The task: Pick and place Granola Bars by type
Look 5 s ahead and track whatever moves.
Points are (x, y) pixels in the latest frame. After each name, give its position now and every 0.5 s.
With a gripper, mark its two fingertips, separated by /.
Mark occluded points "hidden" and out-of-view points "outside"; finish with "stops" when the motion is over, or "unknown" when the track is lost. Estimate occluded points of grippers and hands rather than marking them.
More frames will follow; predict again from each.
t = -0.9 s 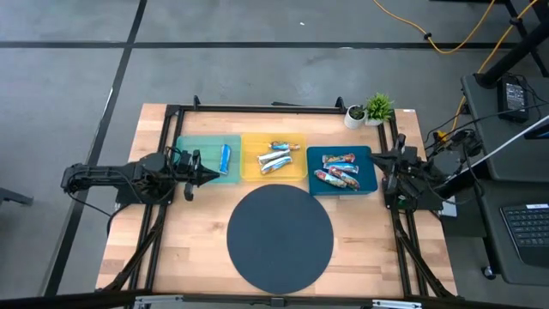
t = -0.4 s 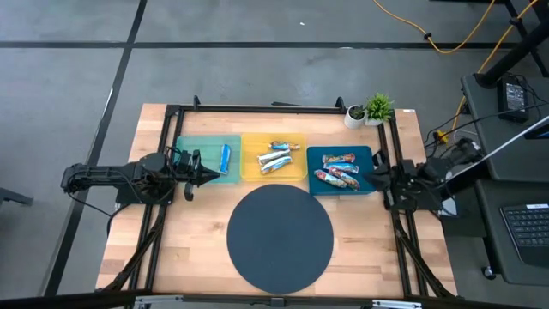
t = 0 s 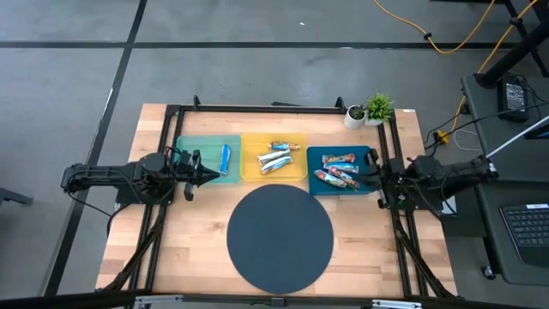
robot's right gripper: (352, 177)/(352, 177) (353, 177)/(353, 177) (347, 191)/(347, 191) (345, 182)/(345, 182) (344, 180)/(344, 179) stops

